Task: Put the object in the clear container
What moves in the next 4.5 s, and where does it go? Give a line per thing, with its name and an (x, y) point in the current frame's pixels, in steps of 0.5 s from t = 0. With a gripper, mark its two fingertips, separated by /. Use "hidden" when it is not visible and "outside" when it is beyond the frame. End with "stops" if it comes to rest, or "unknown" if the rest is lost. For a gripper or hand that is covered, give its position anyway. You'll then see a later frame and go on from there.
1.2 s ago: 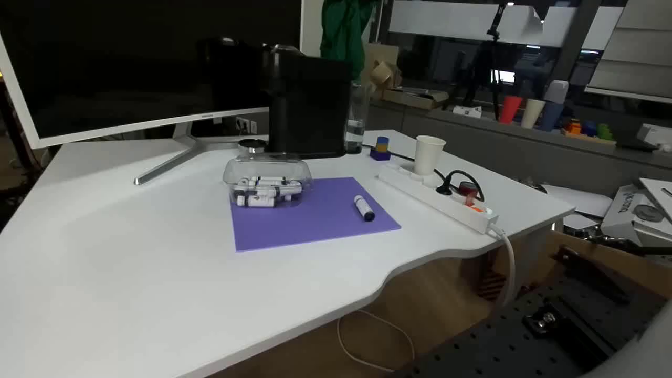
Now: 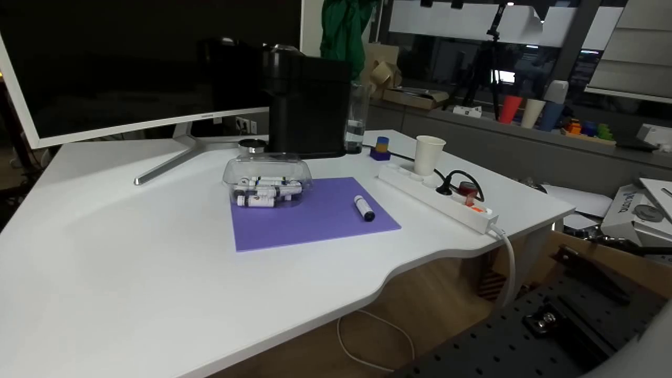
white marker with black cap: (364, 208) (364, 208) (364, 208) (364, 208) (364, 208) (360, 203) (356, 198) (351, 192) (317, 170) (291, 152)
black robot gripper: outside outside (369, 169)/(404, 168) (367, 179)/(403, 177) (364, 196)/(400, 193) (357, 194)/(384, 192) (349, 192)/(369, 190) (340, 189)/(352, 187) (307, 166)/(319, 164) (280, 148)/(293, 146)

